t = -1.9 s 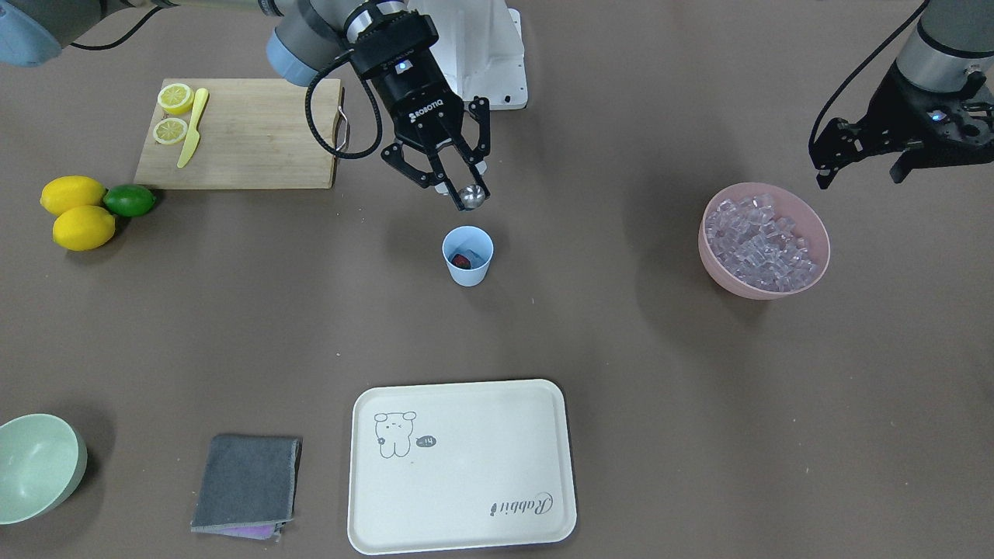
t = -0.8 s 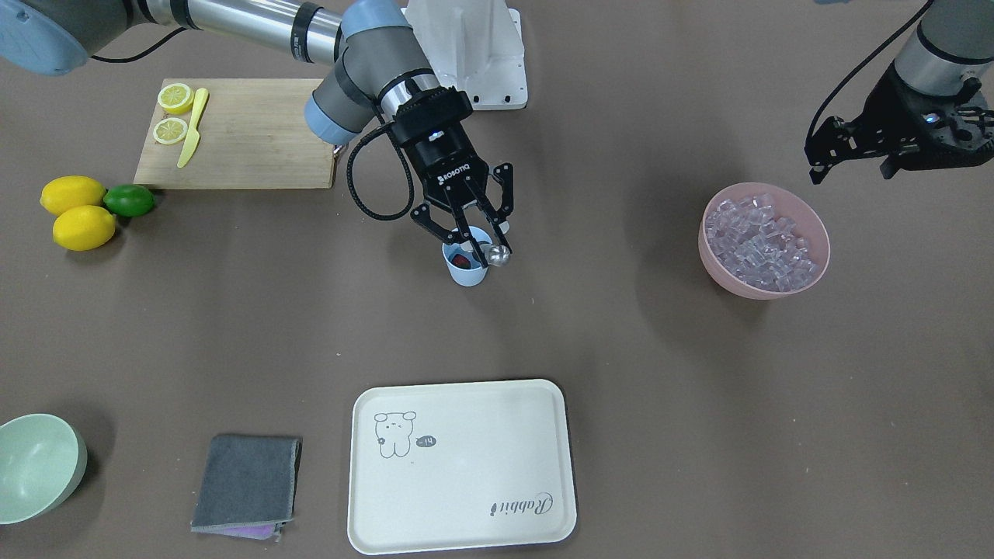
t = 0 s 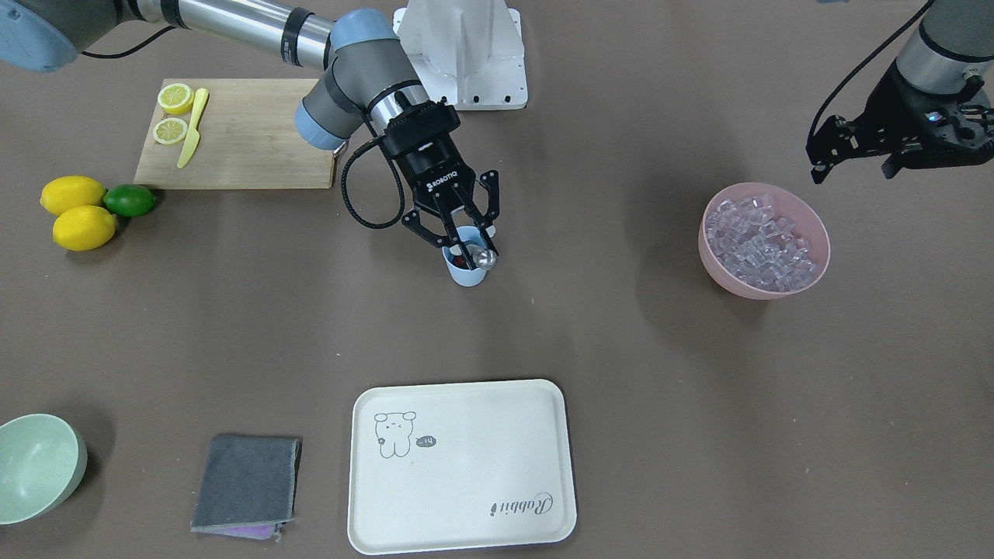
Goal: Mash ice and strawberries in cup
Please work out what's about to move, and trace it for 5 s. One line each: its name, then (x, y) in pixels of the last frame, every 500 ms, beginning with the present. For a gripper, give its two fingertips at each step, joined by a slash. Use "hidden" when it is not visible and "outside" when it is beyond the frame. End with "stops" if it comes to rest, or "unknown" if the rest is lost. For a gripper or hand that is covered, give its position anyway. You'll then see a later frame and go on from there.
steel muddler with black tip: (472, 247) (472, 247) (472, 246) (471, 241) (470, 235) (473, 231) (478, 228) (484, 225) (454, 233) (401, 248) (299, 261)
robot's left gripper: (885, 174)/(819, 179) (885, 172)/(819, 177) (884, 169)/(819, 176) (884, 169)/(819, 176) (884, 169)/(818, 175) (883, 167)/(818, 173) (884, 166)/(818, 172) (884, 165)/(818, 171) (887, 164)/(821, 170) (903, 162)/(837, 170) (920, 155)/(852, 164)
robot's right gripper: (495, 264)/(477, 274) (491, 264)/(474, 274) (493, 263)/(475, 272) (509, 248)/(491, 259) (499, 241)/(480, 253) (487, 252)/(469, 263) (481, 265)/(464, 276) (500, 252)/(483, 264) (517, 234)/(498, 247) (455, 259)/(435, 270) (307, 297)/(287, 304)

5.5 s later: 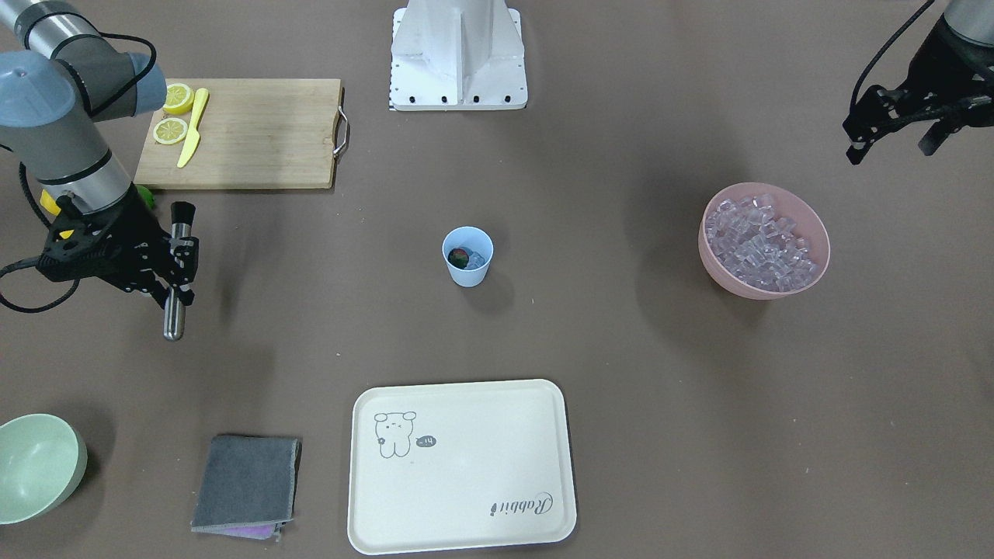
steel muddler with black tip: (179, 272) (164, 278) (148, 284) stops
robot's left gripper: (923, 151)/(855, 160) (922, 143)/(854, 151) (921, 142)/(852, 148) (916, 144)/(847, 150) (951, 165)/(877, 167) outside/(972, 196) outside outside outside stops
robot's right gripper: (189, 303)/(170, 306) (159, 311)/(142, 311) (144, 316)/(126, 316) (145, 316)/(102, 316) (91, 312)/(29, 311) outside outside outside outside stops

